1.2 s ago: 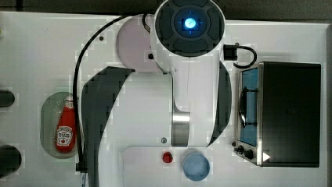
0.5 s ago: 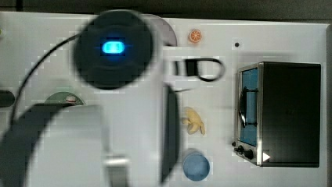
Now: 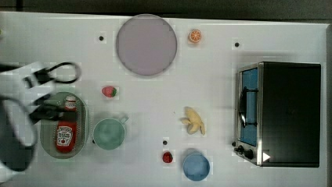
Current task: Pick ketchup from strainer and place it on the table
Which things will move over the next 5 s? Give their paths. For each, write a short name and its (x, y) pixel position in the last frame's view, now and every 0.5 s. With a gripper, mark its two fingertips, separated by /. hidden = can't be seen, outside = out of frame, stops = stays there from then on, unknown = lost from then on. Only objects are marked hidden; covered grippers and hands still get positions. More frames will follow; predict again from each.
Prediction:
red ketchup bottle: (67, 126) (67, 126) (67, 126) (67, 126) (67, 126) (67, 126) (59, 117) (42, 100) (88, 71) hidden hidden
gripper: (72, 115)/(39, 109) (40, 138)/(10, 138) (63, 131)/(38, 130) (72, 137)/(49, 135) (76, 134)/(53, 131) (73, 133)/(57, 131) (71, 133)/(54, 131) (44, 113)/(23, 109) (94, 81)/(73, 75) (189, 76)/(172, 67) (221, 104)/(207, 94)

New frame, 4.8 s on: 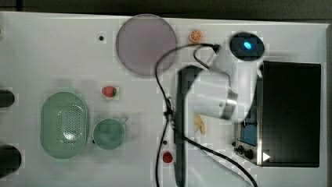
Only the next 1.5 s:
gripper: (220, 96)/(204, 86) (206, 110)/(192, 102) (180, 114)/(160, 107) (191, 83)/(167, 73)

